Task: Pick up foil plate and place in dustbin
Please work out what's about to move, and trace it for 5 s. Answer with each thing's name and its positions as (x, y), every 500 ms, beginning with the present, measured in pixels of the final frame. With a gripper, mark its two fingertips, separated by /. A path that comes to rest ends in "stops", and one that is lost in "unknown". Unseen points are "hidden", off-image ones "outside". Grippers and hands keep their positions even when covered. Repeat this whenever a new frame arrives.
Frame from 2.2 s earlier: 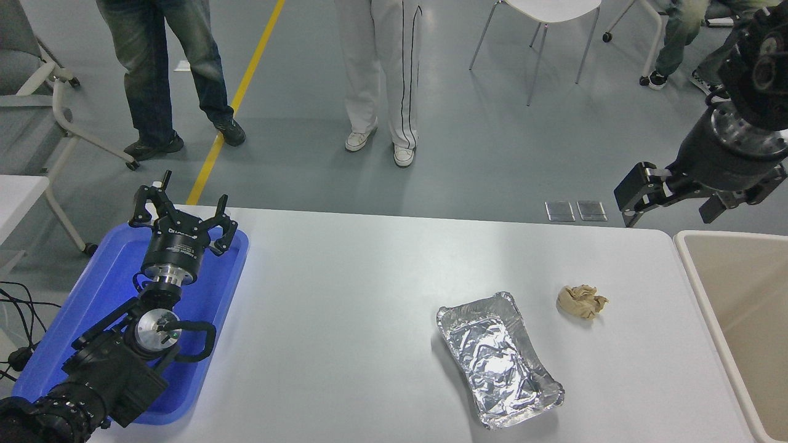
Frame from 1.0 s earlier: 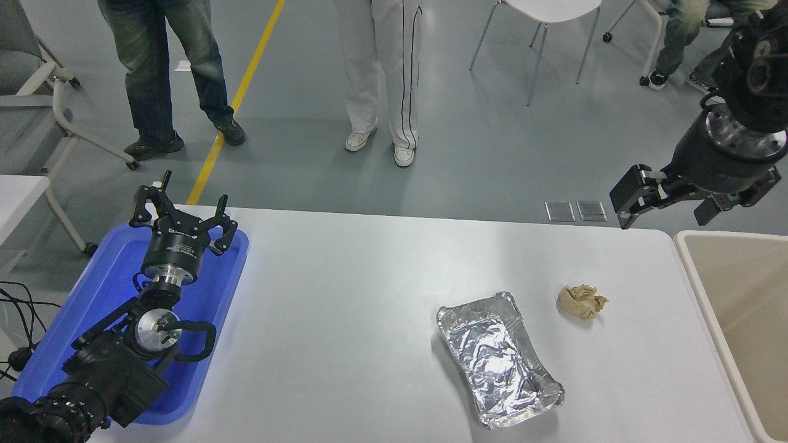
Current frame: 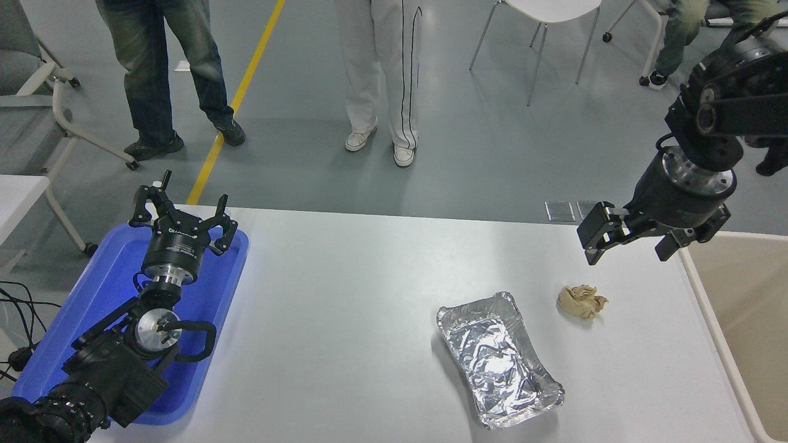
aluminium foil tray: (497, 359) (497, 359) (497, 359) (497, 359) (497, 359) (497, 359) (499, 364) (508, 364) (534, 345) (565, 312) (581, 281)
robot's right gripper: (596, 256)/(661, 253) (562, 274)/(616, 268) (530, 308)/(573, 292) (515, 337)/(557, 323) (509, 350)/(546, 339) (514, 353)/(536, 347) (532, 361)/(532, 361) (537, 362)/(537, 362) (572, 345)/(572, 345) (605, 310)/(605, 310) (627, 265)/(627, 265)

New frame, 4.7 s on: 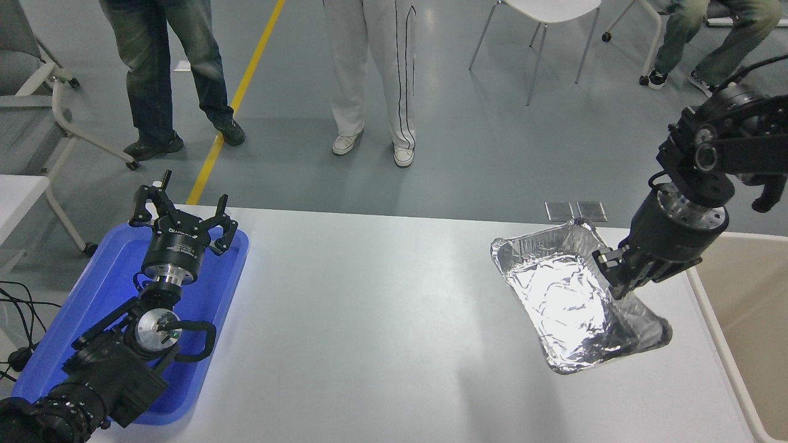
aluminium foil tray: (577, 295) (584, 270) (599, 254) (656, 262) (742, 281) (787, 298) (787, 309) stops
robot's right gripper: (619, 292)/(619, 292) (629, 254)/(629, 254) (639, 251)/(639, 251) (691, 262)/(691, 262) outside outside outside outside outside outside outside

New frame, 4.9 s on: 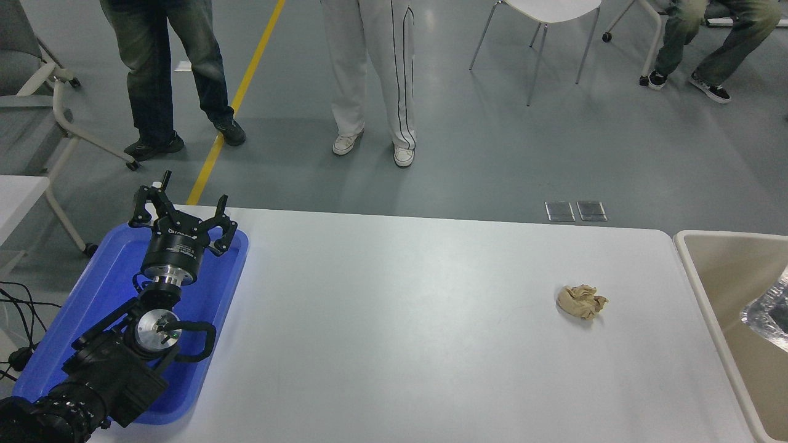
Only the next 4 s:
robot's right gripper: outside outside outside outside outside (747, 286)/outside (697, 293)/(767, 318) (653, 257)/(725, 268) (606, 229)/(676, 232)

